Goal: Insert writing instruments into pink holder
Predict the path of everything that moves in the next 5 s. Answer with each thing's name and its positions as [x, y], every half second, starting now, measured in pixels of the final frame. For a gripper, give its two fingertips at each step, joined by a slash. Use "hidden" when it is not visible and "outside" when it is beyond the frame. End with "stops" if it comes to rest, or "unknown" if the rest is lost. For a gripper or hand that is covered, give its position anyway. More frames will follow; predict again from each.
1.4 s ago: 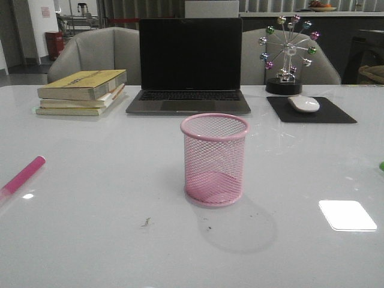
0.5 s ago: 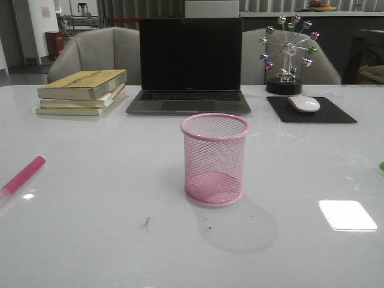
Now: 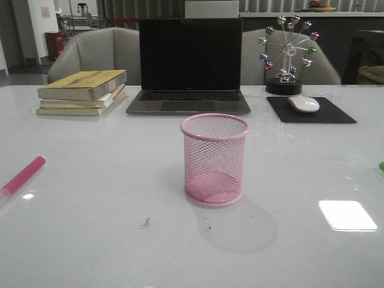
green marker pen: [382, 166] [382, 166] [382, 166] [382, 166] [382, 166] hidden hidden hidden hidden hidden [308, 35]

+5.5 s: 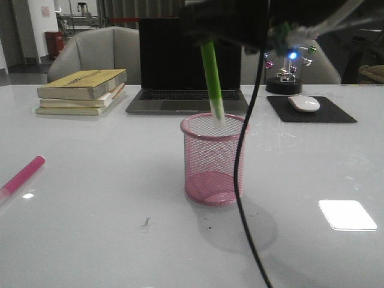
green marker pen: [212, 79] [208, 144] [210, 145] stops
pink marker pen: [20, 179] [20, 179] [20, 179] [20, 179] [20, 179] [20, 179] [20, 179] [19, 179] [15, 180] [23, 135] [76, 71]
robot's left gripper: outside outside outside outside outside outside [7, 157]/[45, 159] [16, 167]/[53, 169] [26, 169]/[41, 170] [31, 137]/[44, 138] outside
robot's right gripper: [198, 43]/[216, 42] [192, 79]/[222, 75] outside outside outside stops

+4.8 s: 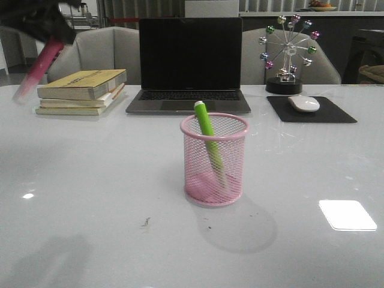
pink marker pen: [40, 67] [130, 78] [220, 90] [237, 109] [220, 139] [216, 145] stops
robot's left gripper: [58, 37]/[71, 37] outside [241, 51]/[255, 51] [240, 79]/[255, 81] [233, 78]/[261, 81] [189, 32]/[219, 35] outside outside outside outside outside

